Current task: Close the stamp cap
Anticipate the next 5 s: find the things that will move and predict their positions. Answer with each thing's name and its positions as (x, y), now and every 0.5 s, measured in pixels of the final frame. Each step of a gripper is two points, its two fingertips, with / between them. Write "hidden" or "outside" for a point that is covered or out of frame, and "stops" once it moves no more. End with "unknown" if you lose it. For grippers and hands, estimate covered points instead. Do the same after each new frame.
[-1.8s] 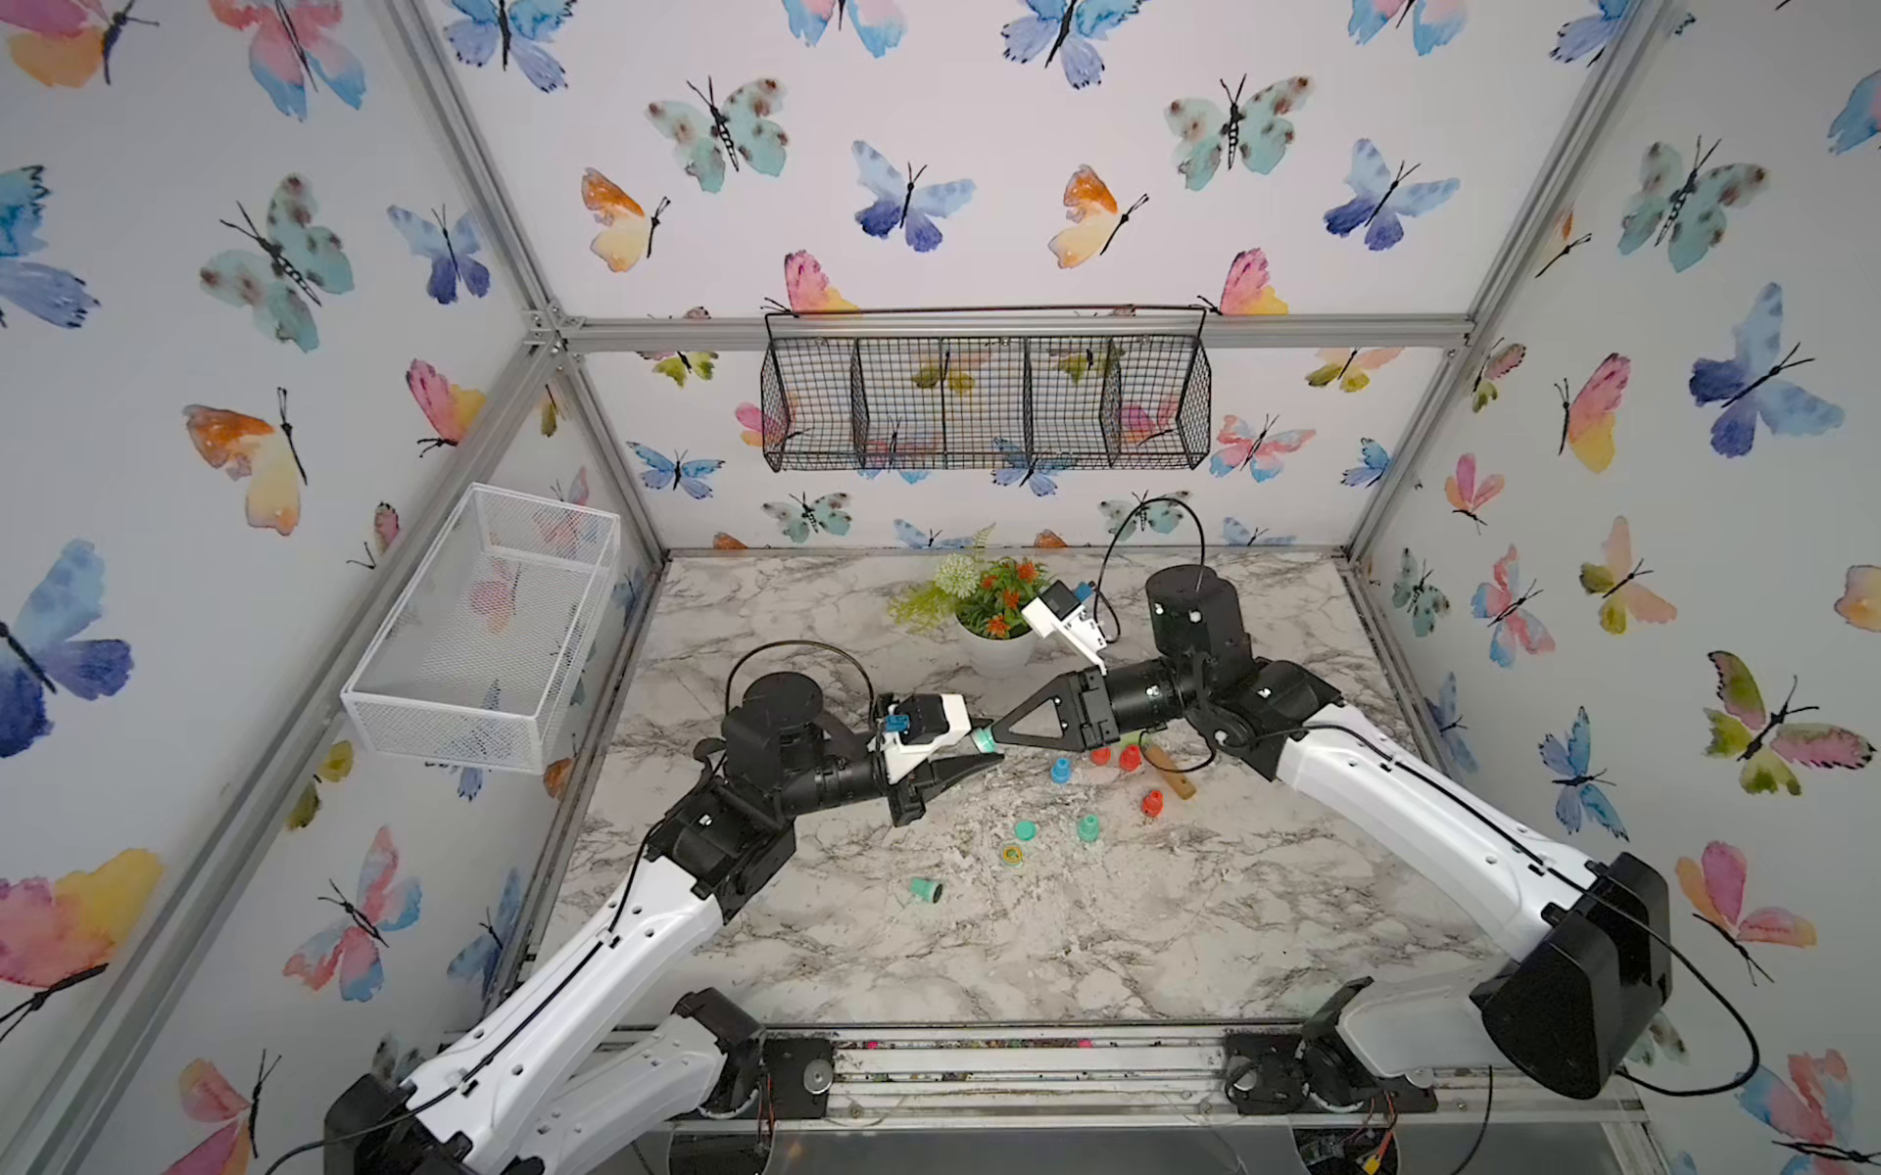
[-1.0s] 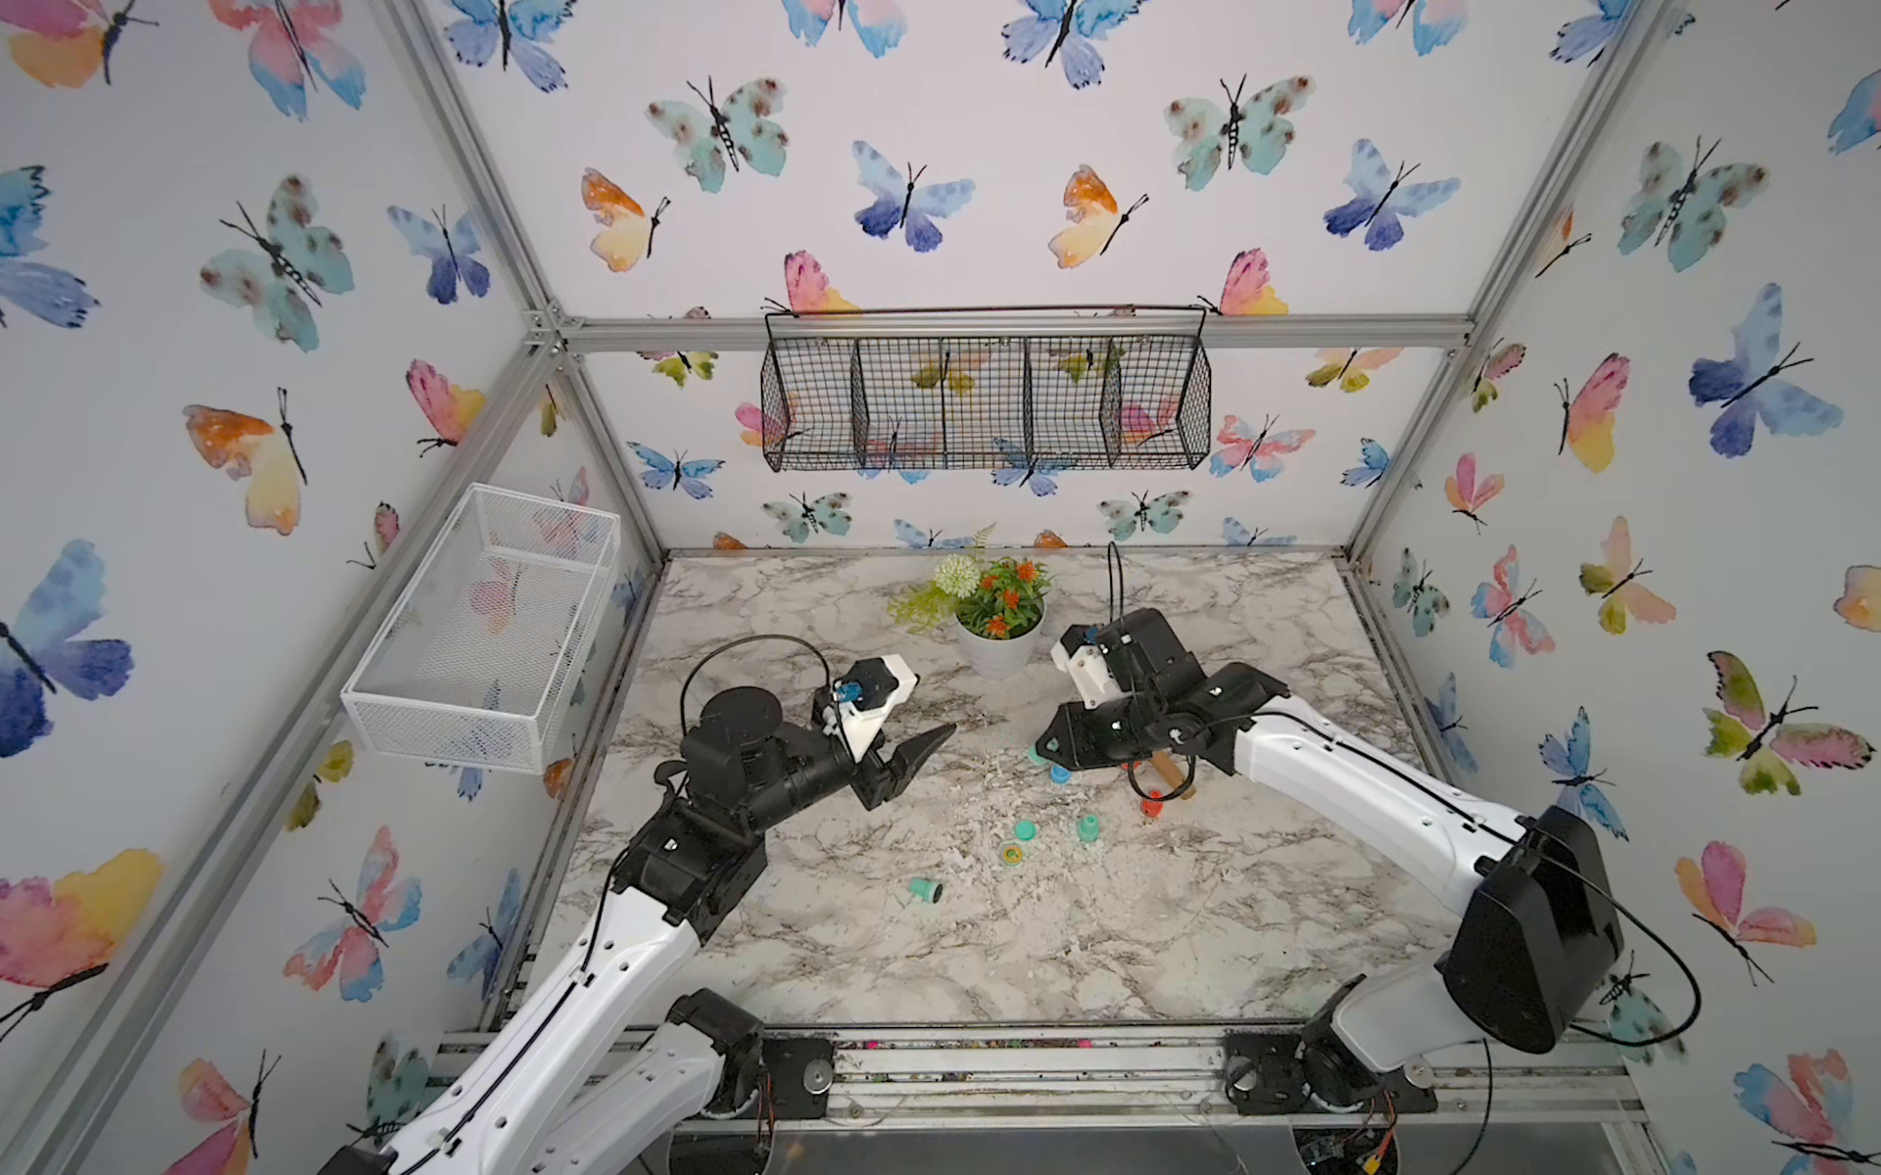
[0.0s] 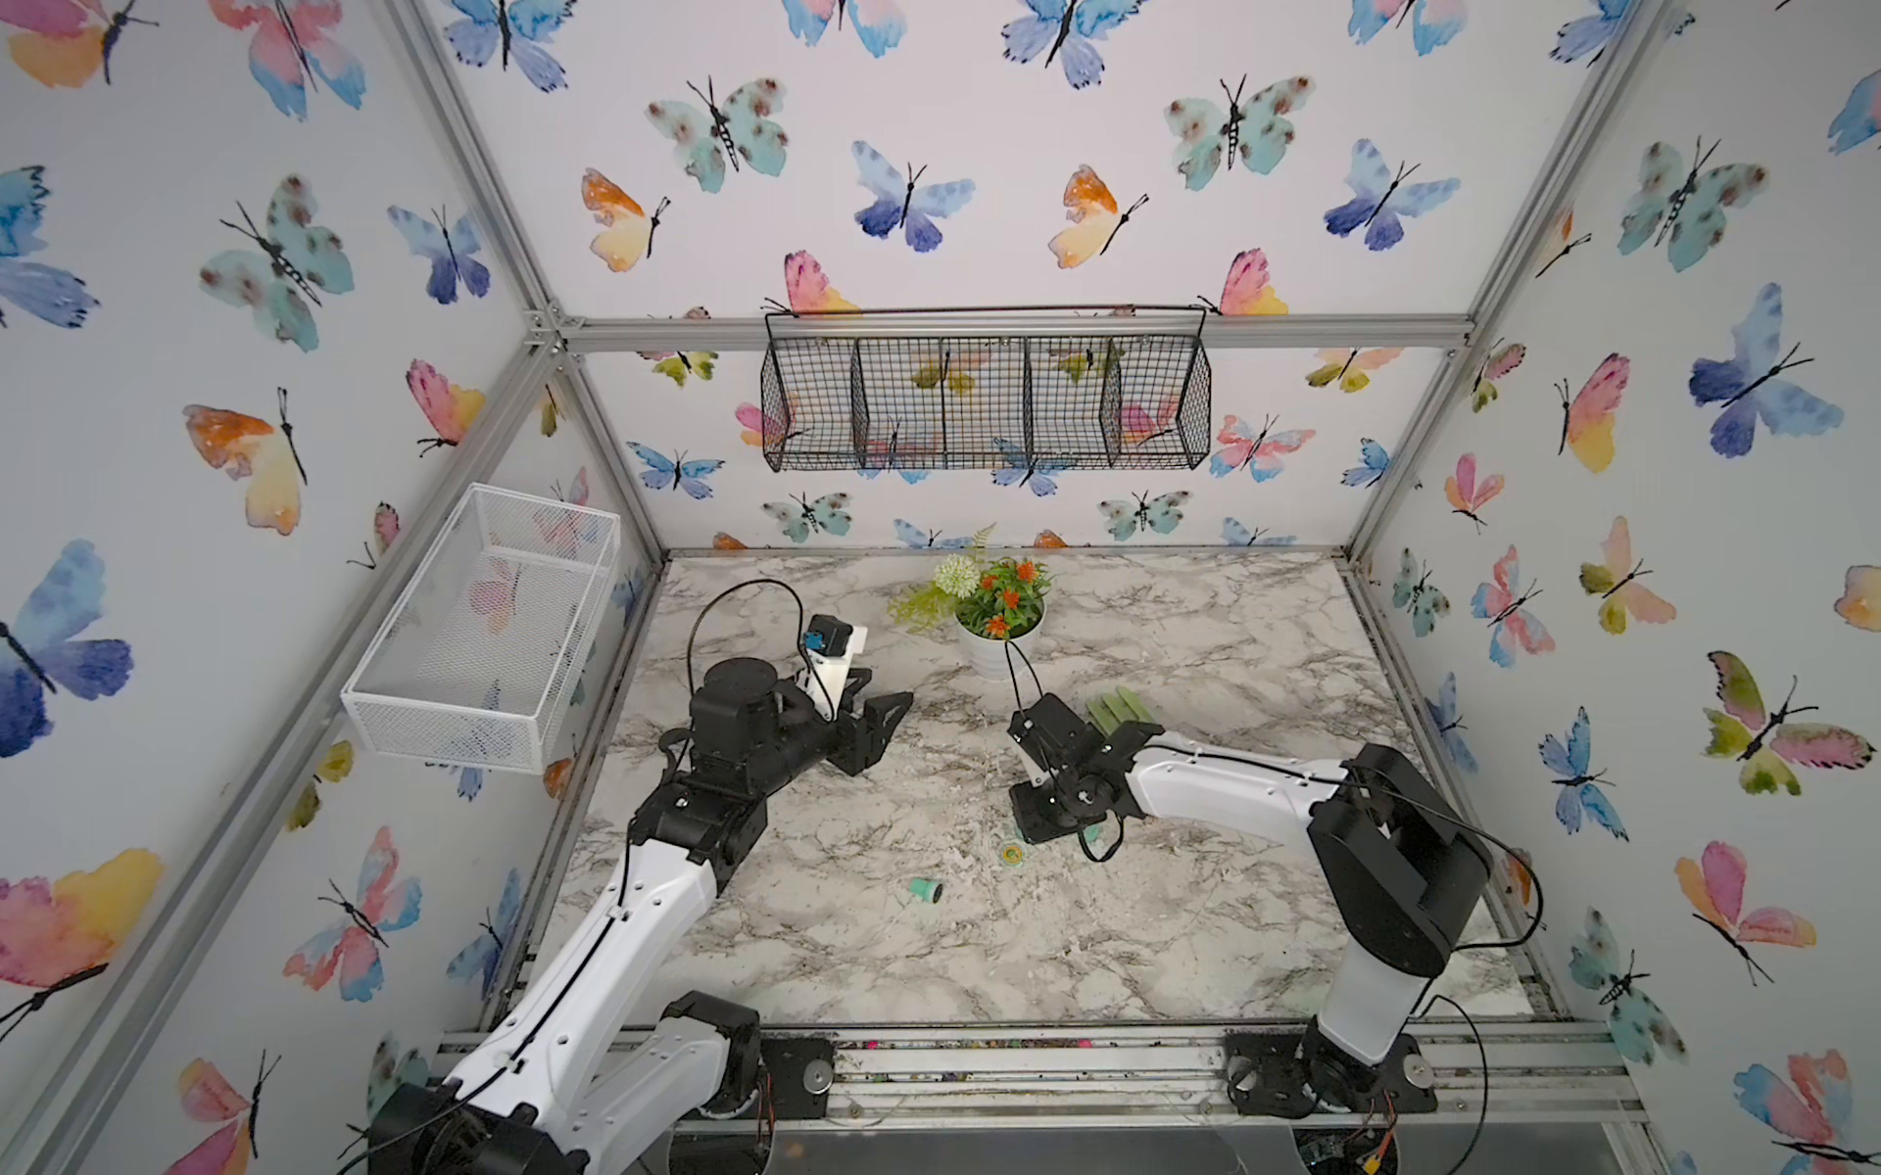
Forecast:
robot's right gripper: (1022, 824)/(1033, 821) (1022, 828)/(1033, 824) (1024, 826)/(1035, 821) (1026, 826)/(1037, 822) (1030, 839)/(1041, 834) (1031, 844)/(1042, 839) (1032, 851)/(1043, 845) (1031, 837)/(1042, 831) (1013, 793)/(1024, 788) (1001, 779)/(1026, 767) (1008, 769)/(1033, 758)

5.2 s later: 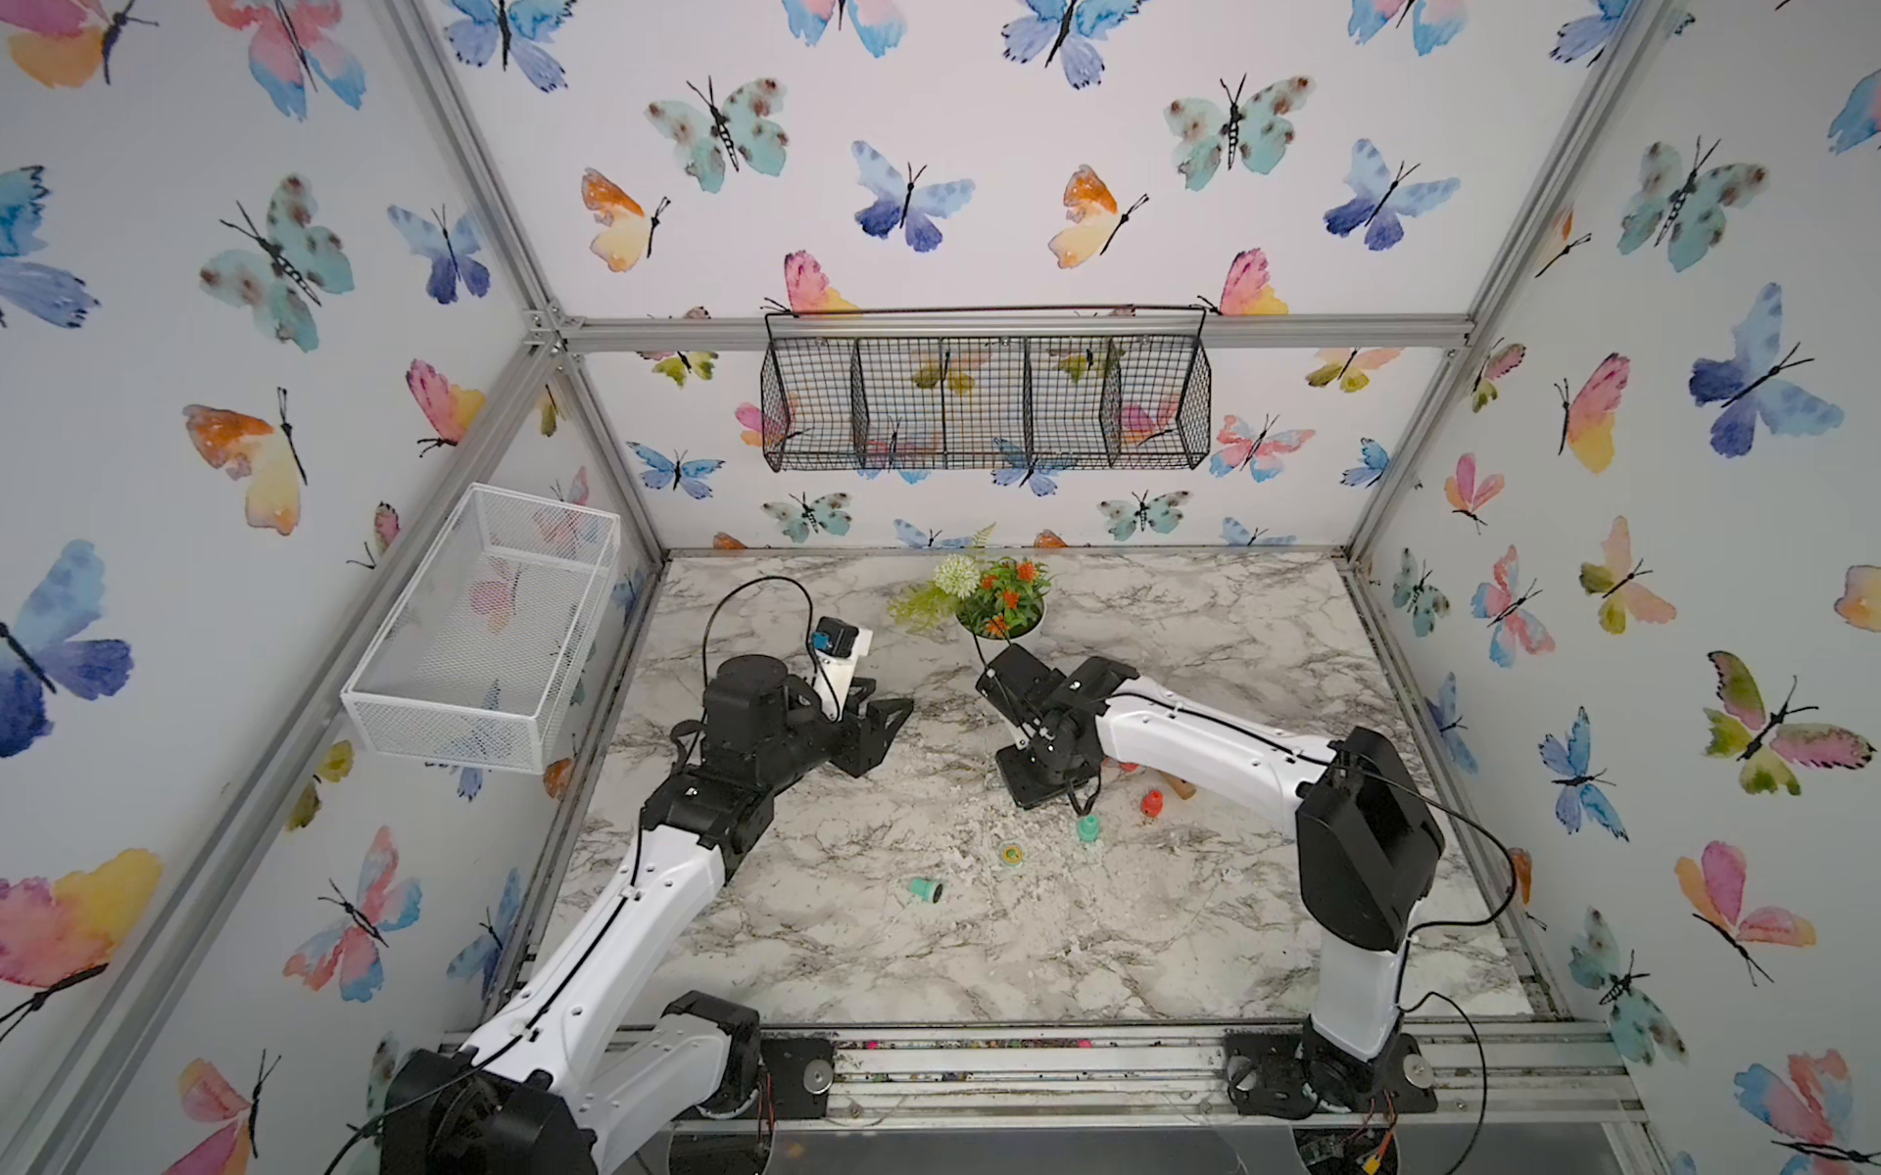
robot's right gripper: (1018, 794)/(1042, 784) (1008, 855)/(1025, 847) stops

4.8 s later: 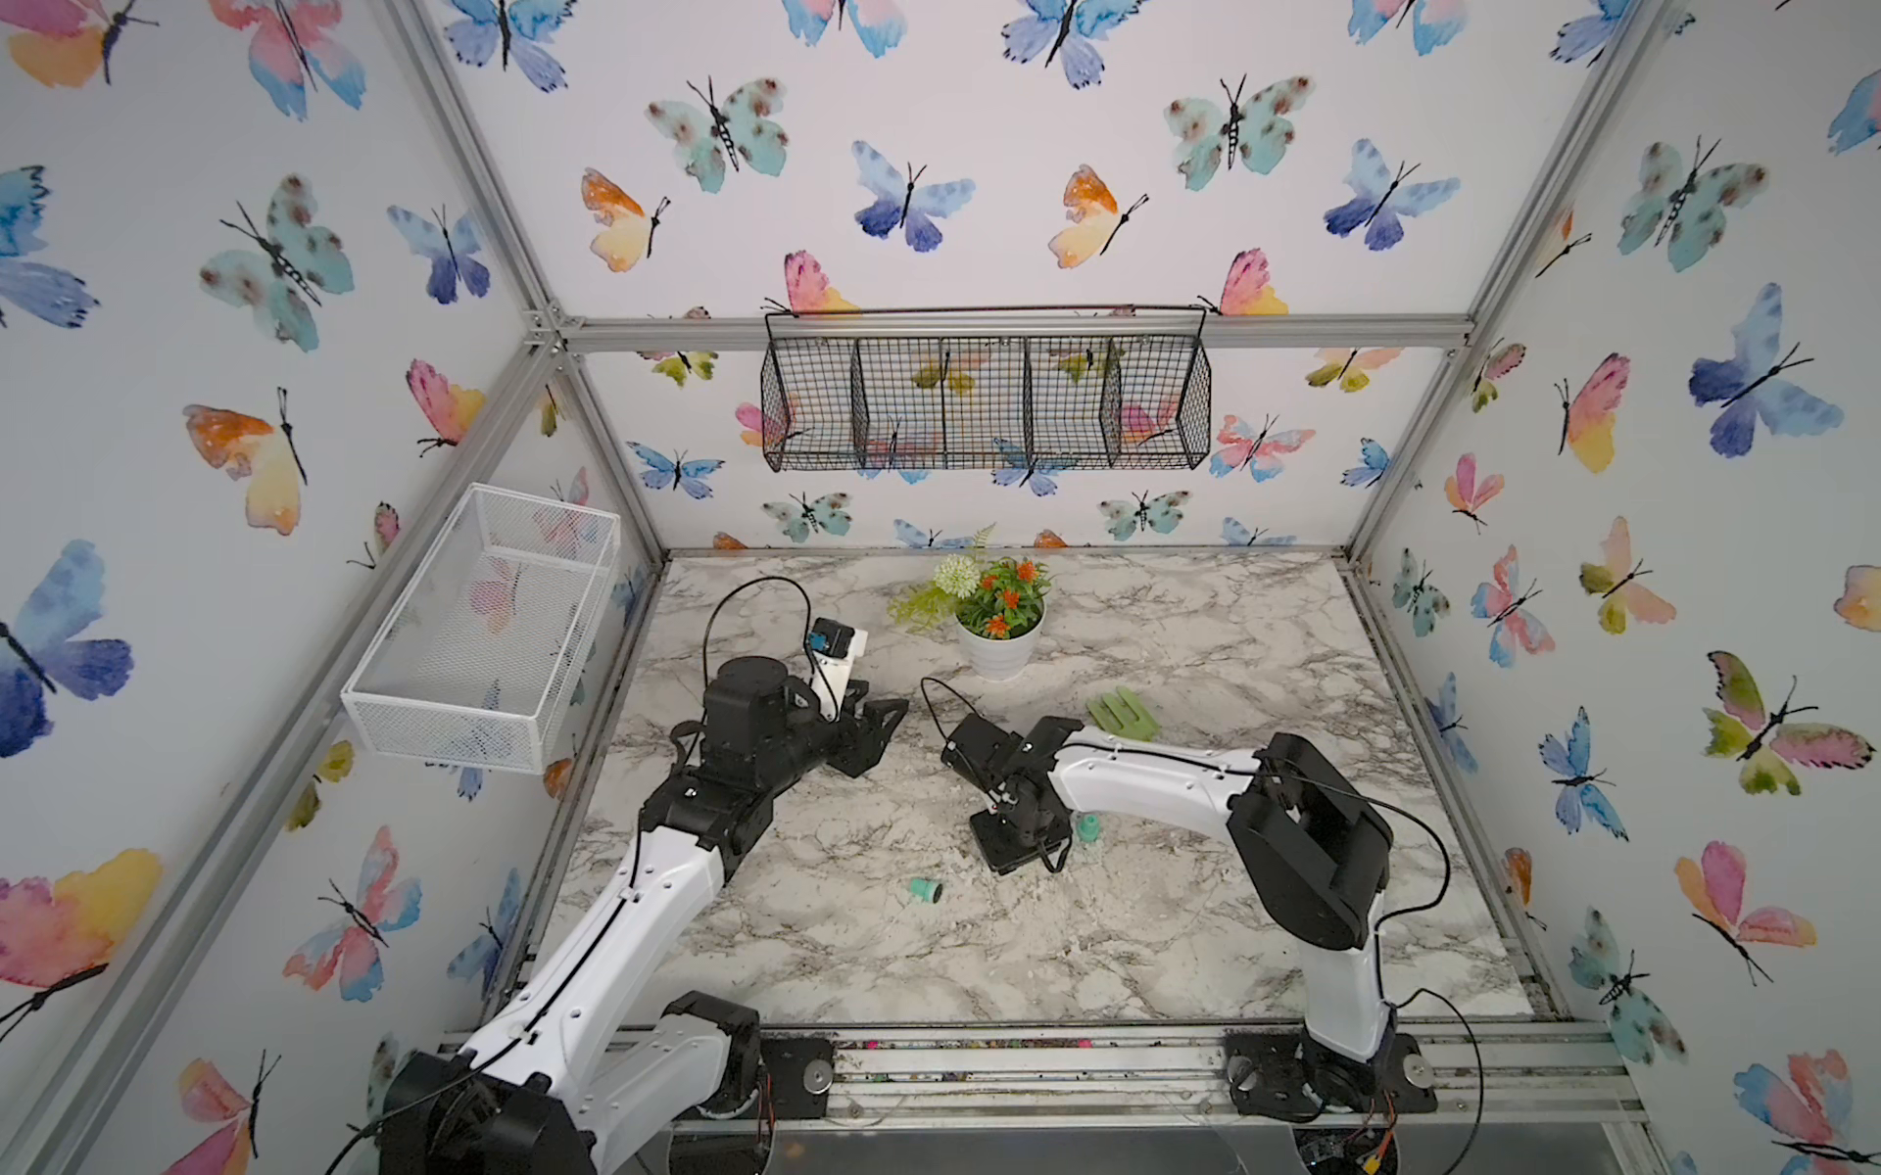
teal stamp body: (923, 887) (923, 887) (923, 887) (923, 887) (923, 887) (938, 897) (960, 905) (972, 909) (973, 911) (985, 897) hidden
robot's left gripper: (868, 687)/(905, 704) (867, 686)/(904, 703) (867, 686)/(904, 703) (867, 686)/(904, 703) (756, 676)/(792, 673) (740, 674)/(776, 668) (740, 672)/(776, 667) (743, 671)/(779, 666) (746, 671)/(781, 666) (746, 671)/(784, 666) (819, 659)/(848, 651)
robot's right gripper: (998, 861)/(1021, 851) (1004, 860)/(1025, 850) (1005, 859)/(1027, 848) (1009, 845)/(1032, 835) (941, 856)/(960, 843) (905, 886)/(924, 869) (926, 916)/(946, 894) (950, 913)/(971, 889) (959, 919)/(978, 902) (971, 914)/(982, 904) (983, 750)/(996, 747)

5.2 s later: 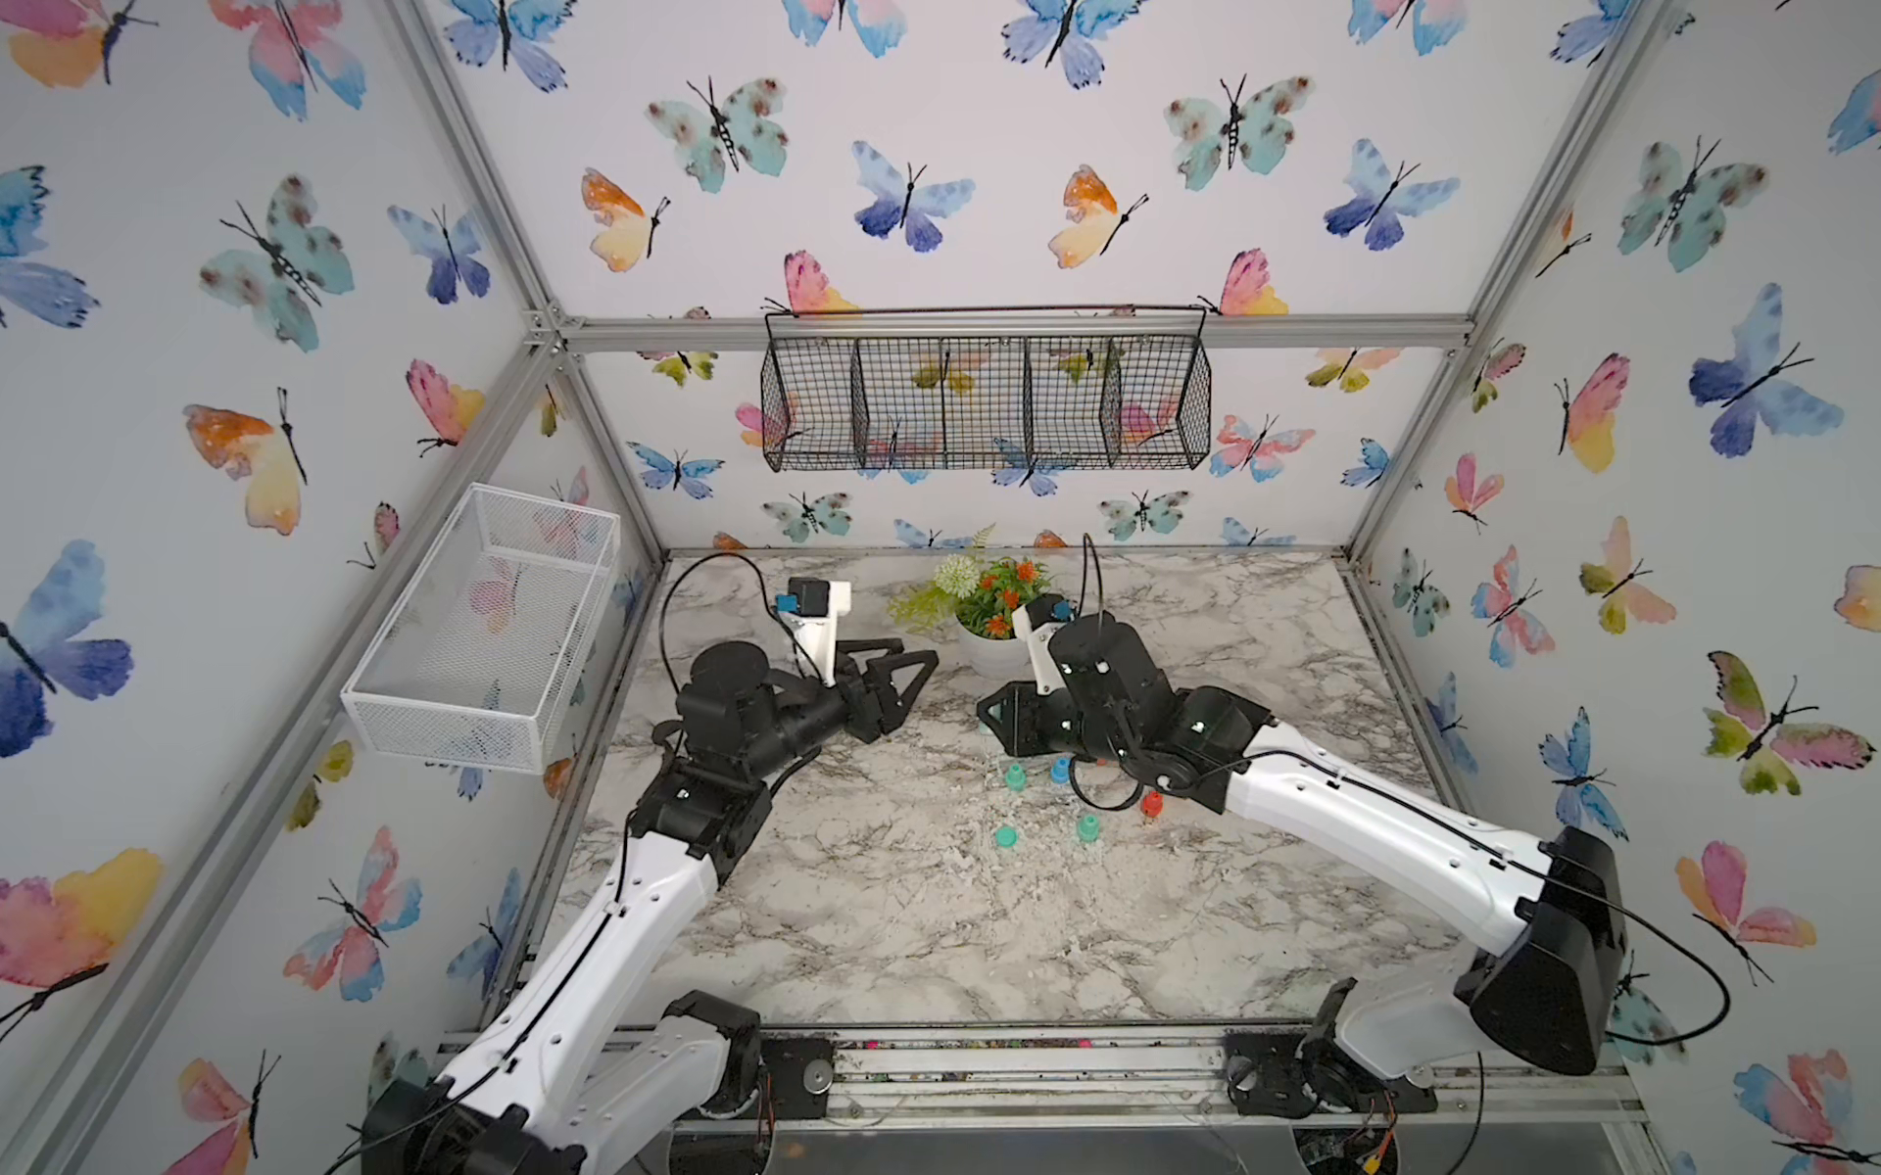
teal stamp body: hidden hidden (978, 638) (972, 640) (968, 640) (967, 640) (964, 646) (994, 704) (1002, 737) stops
robot's left gripper: (893, 642)/(925, 652) (938, 647)/(974, 689) (953, 631)/(988, 666) (945, 620)/(981, 651) (946, 621)/(981, 652) (955, 624)/(983, 650) (958, 634)/(976, 651) (985, 687)/(997, 713) (995, 724)/(1003, 752) stops
robot's right gripper: (981, 708)/(993, 707) (1016, 639)/(1021, 643) (978, 620)/(978, 625) (973, 620)/(973, 625) (966, 624)/(966, 630) (964, 624)/(964, 629) (961, 627)/(961, 635) (1024, 627)/(1026, 634) (1011, 697)/(1007, 698) (1013, 731)/(1009, 731) (1012, 733)/(1009, 733)

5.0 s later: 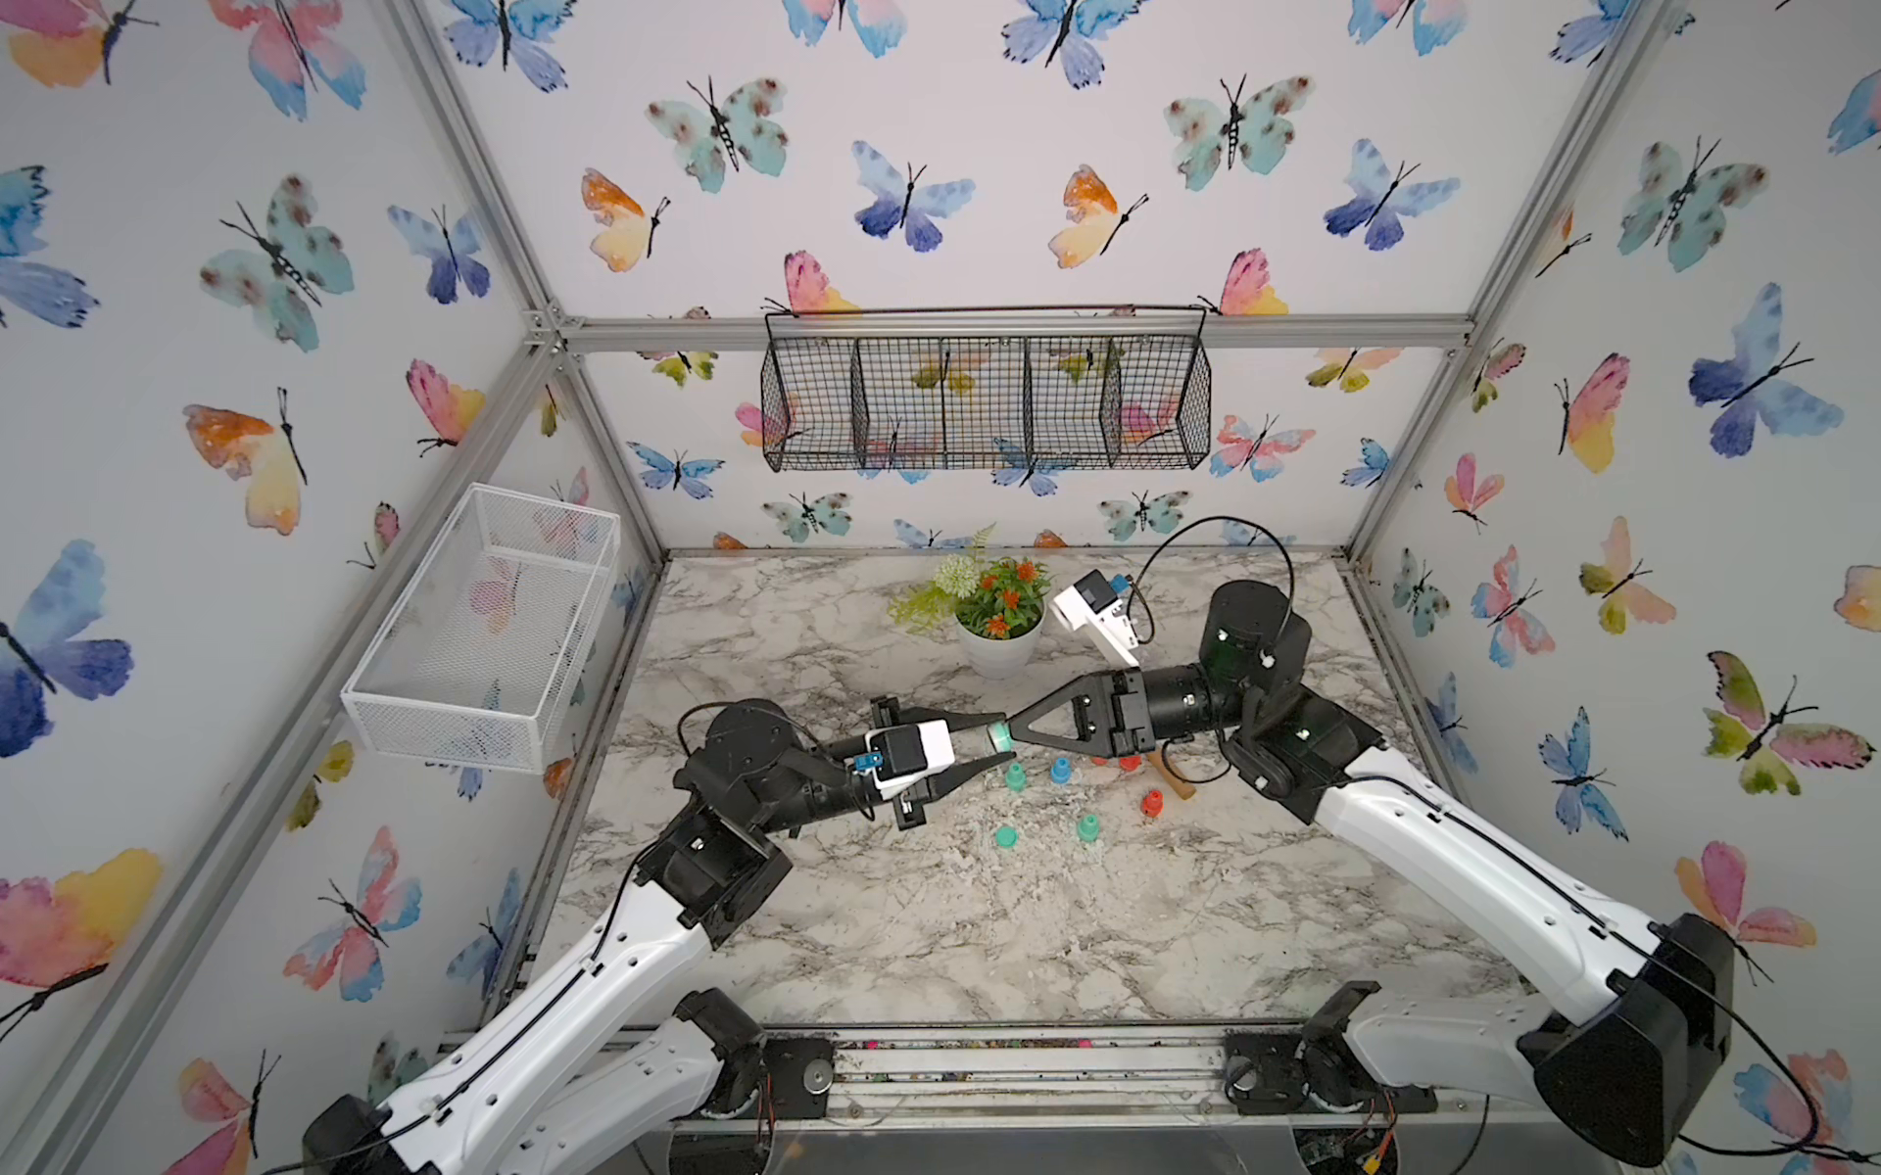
robot's left gripper: (1004, 717)/(1013, 749) (964, 684)/(993, 747) (904, 676)/(944, 718) (855, 662)/(899, 690) stops
robot's right gripper: (1012, 733)/(1009, 733) (996, 711)/(1001, 711) (1001, 772)/(1012, 770) (1006, 823)/(1017, 819) (1001, 830)/(1012, 826) (999, 832)/(1010, 829) (1004, 835)/(1016, 831) (1008, 837)/(1020, 832) (1011, 848)/(1022, 842) (998, 835)/(1009, 831) (983, 845)/(1009, 833)

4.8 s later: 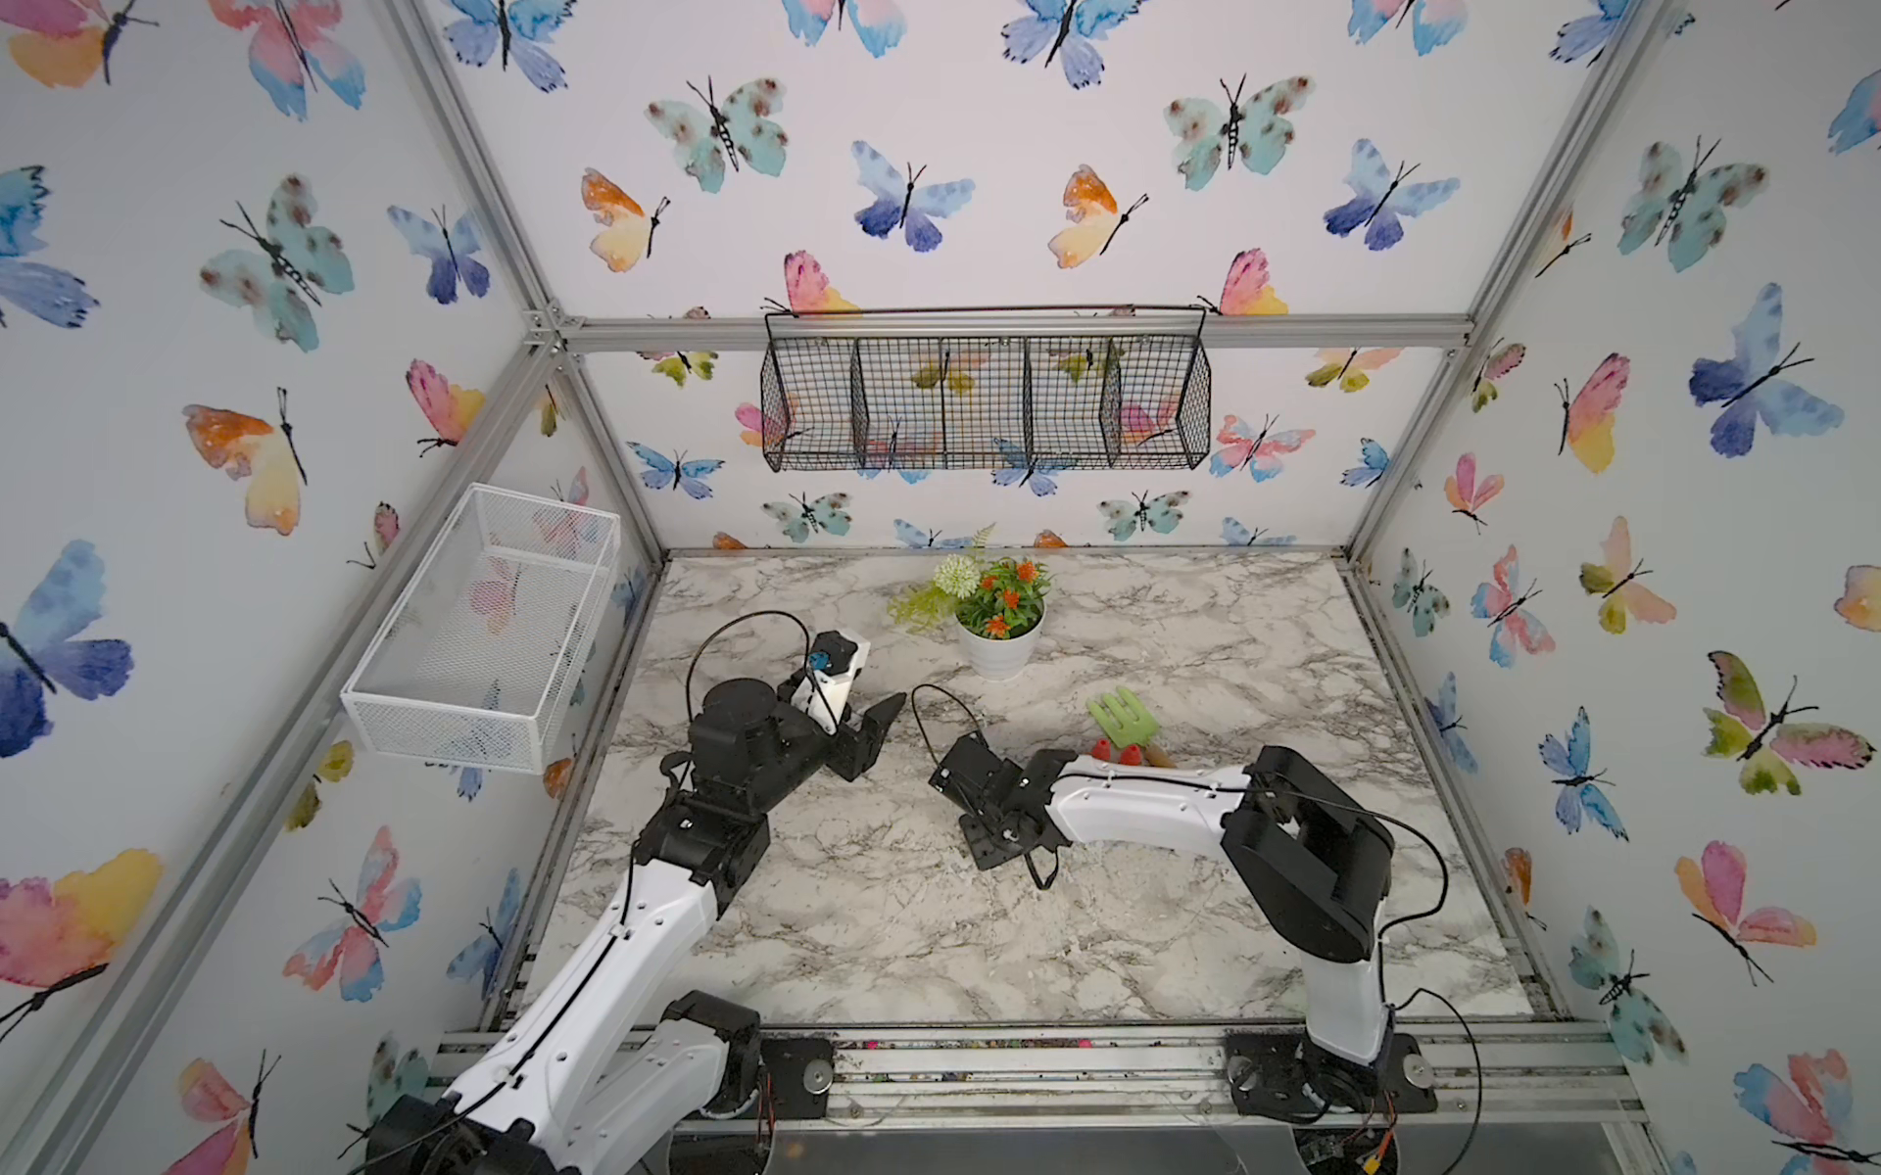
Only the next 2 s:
robot's left gripper: (861, 669)/(902, 695) (860, 669)/(904, 697) (803, 665)/(877, 680) (705, 751)/(779, 735) (704, 749)/(779, 734)
robot's right gripper: (986, 841)/(1008, 831) (967, 829)/(1008, 810) (1060, 708)/(1132, 695) (1219, 732)/(1292, 736) (1218, 714)/(1292, 716)

